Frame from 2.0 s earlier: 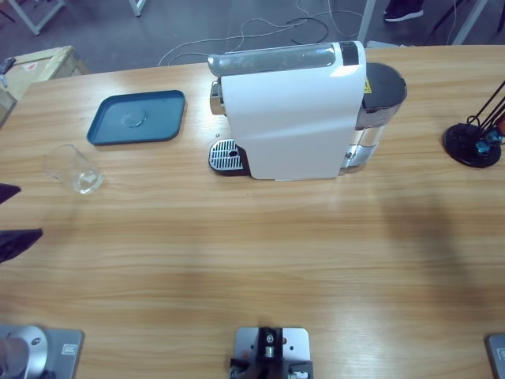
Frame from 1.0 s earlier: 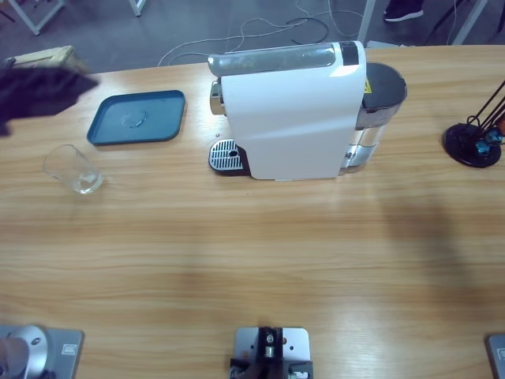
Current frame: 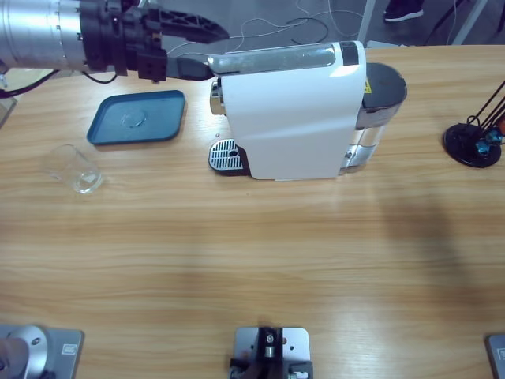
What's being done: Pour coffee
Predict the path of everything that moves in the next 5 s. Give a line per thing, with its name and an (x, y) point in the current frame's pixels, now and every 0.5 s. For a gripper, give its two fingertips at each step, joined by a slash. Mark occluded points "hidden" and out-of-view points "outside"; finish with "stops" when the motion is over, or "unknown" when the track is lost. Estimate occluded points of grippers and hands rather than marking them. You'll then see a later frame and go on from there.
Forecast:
silver coffee machine lever: (272, 59) (274, 59) (330, 17) stops
blue coffee capsule: hidden hidden hidden hidden hidden hidden hidden hidden hidden (254, 47) (232, 38)
left gripper: (229, 36)/(215, 74) (222, 59)/(216, 68) outside (98, 111)/(137, 143) (95, 121)/(136, 154) (95, 130)/(136, 162) (95, 137)/(136, 168) (96, 144)/(136, 174) (89, 136)/(129, 168) (83, 130)/(124, 163) (84, 132)/(125, 165)
right gripper: outside outside outside outside outside outside outside outside outside (257, 39)/(260, 59) (236, 31)/(238, 49)

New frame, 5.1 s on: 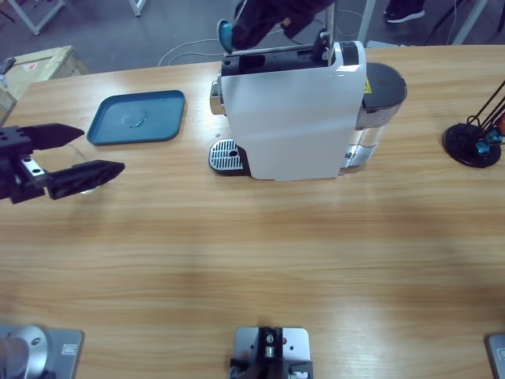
silver coffee machine lever: (330, 17) (330, 17) (330, 17) (330, 17) (329, 17) (328, 17) (325, 19) (309, 28) (292, 37) (284, 45) (277, 54)
blue coffee capsule: (229, 36) (233, 42) (238, 49) hidden hidden hidden hidden hidden hidden hidden hidden
left gripper: (84, 133)/(125, 166) (86, 136)/(126, 170) (86, 135)/(126, 169) (86, 135)/(126, 168) (84, 134)/(124, 167) (79, 131)/(120, 165) (75, 129)/(115, 163) (71, 133)/(112, 168) (67, 137)/(108, 173) (47, 137)/(91, 162) (26, 136)/(73, 149)
right gripper: (233, 30)/(235, 47) (237, 37)/(239, 53) (241, 44)/(242, 61) (243, 50)/(241, 70) outside outside outside outside (224, 2)/(241, 16) (238, 12)/(250, 33) (253, 24)/(259, 51)

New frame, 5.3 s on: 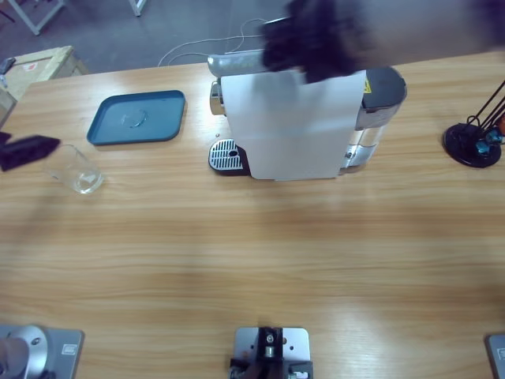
clear glass cup: (74, 169) (74, 169) (75, 169) (79, 166) (85, 162) (113, 147) (166, 136) (209, 135) (217, 138) stops
left gripper: (12, 136)/(61, 141) (59, 159)/(75, 164) (79, 157)/(91, 163) (95, 151)/(105, 157) (97, 152)/(110, 156) (116, 134)/(138, 153) (169, 120)/(189, 150) (217, 120)/(229, 152) (224, 122)/(237, 153) (216, 128)/(229, 162) (172, 129)/(192, 167)
right gripper: (263, 32)/(265, 63) (465, 140)/(450, 176) (503, 168)/(491, 207) (503, 171)/(498, 209) (503, 171)/(498, 209) outside outside outside outside outside outside

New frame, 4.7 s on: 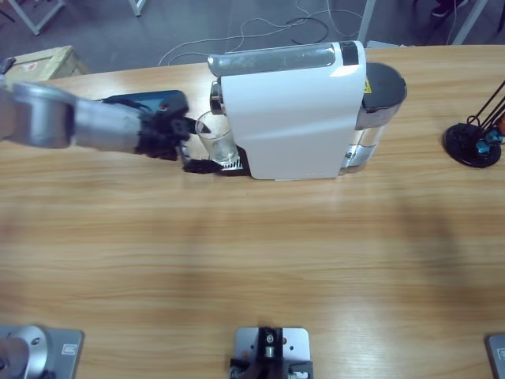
left gripper: (211, 131)/(224, 167) (146, 128)/(171, 167) (114, 132)/(144, 167) (119, 130)/(150, 163) (124, 133)/(155, 164) (126, 134)/(156, 165) (127, 134)/(157, 165) (128, 130)/(158, 162) (129, 126)/(159, 158) (130, 124)/(160, 155) (132, 123)/(163, 155)
right gripper: outside outside outside (352, 21)/(353, 28) (348, 25)/(350, 32) (344, 35)/(345, 41) (342, 35)/(343, 41) (338, 29)/(340, 36) (334, 23)/(336, 30) (335, 30)/(337, 37) (383, 57)/(370, 72)

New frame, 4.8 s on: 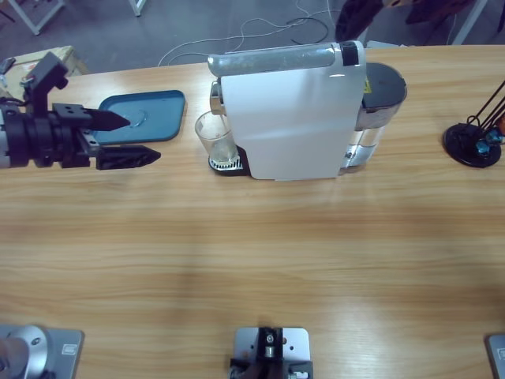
left gripper: (131, 122)/(161, 154) (134, 124)/(165, 157) (139, 126)/(169, 160) (140, 126)/(169, 161) (140, 127)/(169, 161) (140, 127)/(170, 162) (141, 127)/(170, 162) (143, 126)/(170, 162) (154, 90)/(181, 129) (190, 93)/(212, 131) (205, 104)/(226, 140)
right gripper: (335, 35)/(338, 42) (454, 91)/(418, 118) (491, 155)/(437, 191) (482, 163)/(435, 209) (483, 164)/(436, 210) (485, 165)/(437, 211) (486, 166)/(439, 211) (487, 166)/(441, 212) (484, 170)/(440, 217) (469, 175)/(427, 223) (460, 180)/(419, 227)

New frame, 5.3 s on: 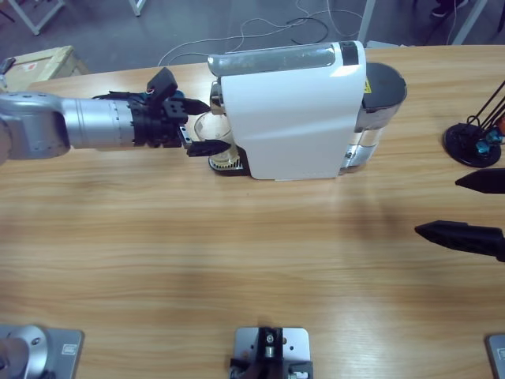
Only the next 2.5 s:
clear glass cup: (217, 138) (217, 138) (202, 132) (173, 122) (122, 106) (131, 103)
left gripper: (211, 109)/(231, 145) (215, 109)/(235, 144) (200, 105)/(221, 133) (172, 99)/(191, 117) (126, 90)/(136, 93) (134, 88)/(144, 91)

